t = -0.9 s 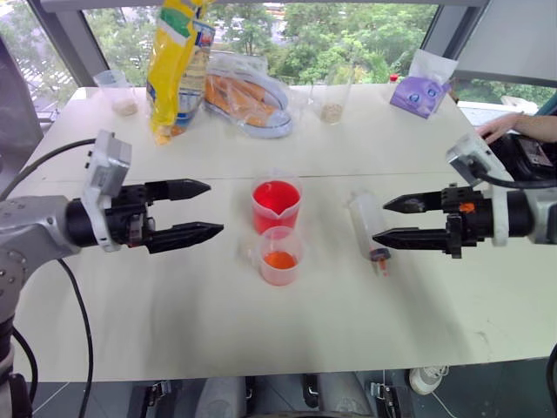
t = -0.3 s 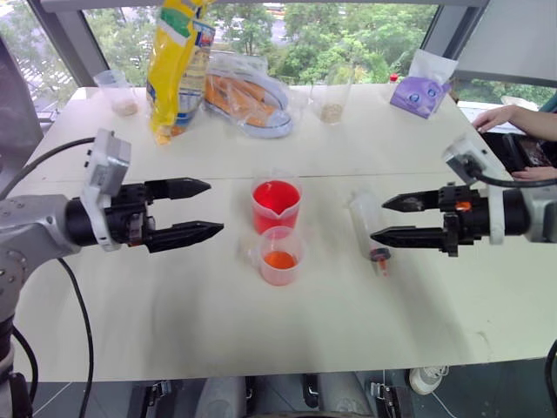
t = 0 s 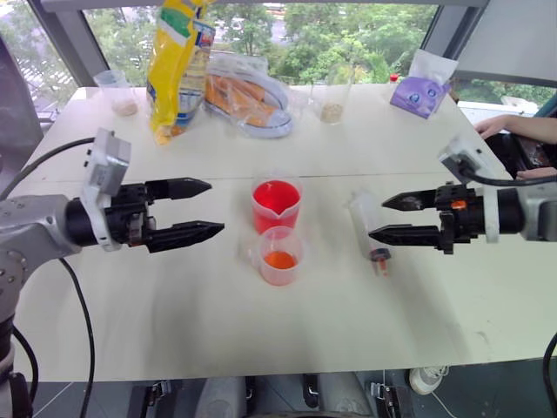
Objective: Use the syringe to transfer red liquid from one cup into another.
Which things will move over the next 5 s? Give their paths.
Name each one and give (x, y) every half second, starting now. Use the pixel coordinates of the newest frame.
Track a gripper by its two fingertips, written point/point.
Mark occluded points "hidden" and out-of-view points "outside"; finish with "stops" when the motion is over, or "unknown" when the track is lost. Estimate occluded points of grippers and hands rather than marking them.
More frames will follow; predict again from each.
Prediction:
large clear plastic syringe: (369, 226) (369, 226) (369, 226) (359, 189) (305, 99) (276, 145) (271, 161) (268, 163) (265, 164) (268, 162) (272, 157)
left gripper: (225, 226)/(212, 186) (231, 221)/(217, 182) (232, 230)/(217, 191) (224, 216)/(208, 178) (222, 183)/(208, 144) (231, 163)/(219, 123) (257, 147)/(241, 112) (274, 135)/(258, 107) (270, 127)/(265, 117) (272, 119)/(269, 114) (276, 110)/(273, 105)
right gripper: (368, 234)/(381, 205) (349, 214)/(355, 209) (346, 226)/(350, 220) (342, 191)/(347, 186) (283, 99)/(304, 89) (258, 145)/(281, 130) (253, 161)/(276, 145) (250, 166)/(273, 149) (249, 171)/(272, 153) (252, 168)/(274, 151) (255, 164)/(277, 148)

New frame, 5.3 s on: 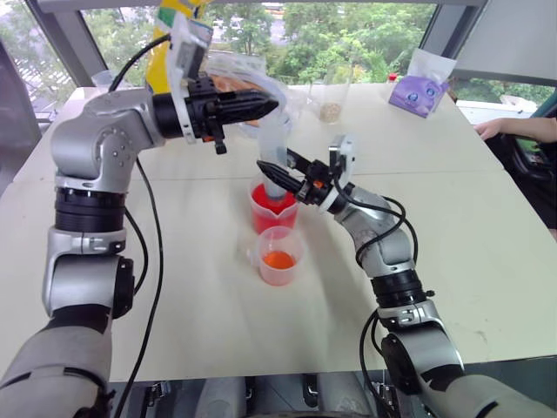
large clear plastic syringe: (274, 154) (272, 149) (270, 143) (276, 152) (276, 177) (276, 188) (276, 191) (275, 194) (275, 192) (277, 190) (310, 184)
left gripper: (278, 104)/(275, 99) (270, 119)/(260, 101) (259, 138)/(242, 104) (245, 143)/(233, 108) (250, 153)/(246, 114) (266, 149)/(265, 123) (275, 147)/(273, 141) (273, 152)/(271, 147) (271, 155)/(270, 144) (247, 156)/(242, 131) (234, 177)/(224, 145)
right gripper: (257, 162)/(279, 146) (254, 157)/(278, 140) (252, 151)/(276, 132) (257, 164)/(281, 143) (258, 191)/(281, 168) (258, 203)/(281, 178) (258, 206)/(281, 180) (257, 204)/(280, 179) (256, 198)/(279, 174) (258, 195)/(281, 173) (290, 184)/(308, 169)

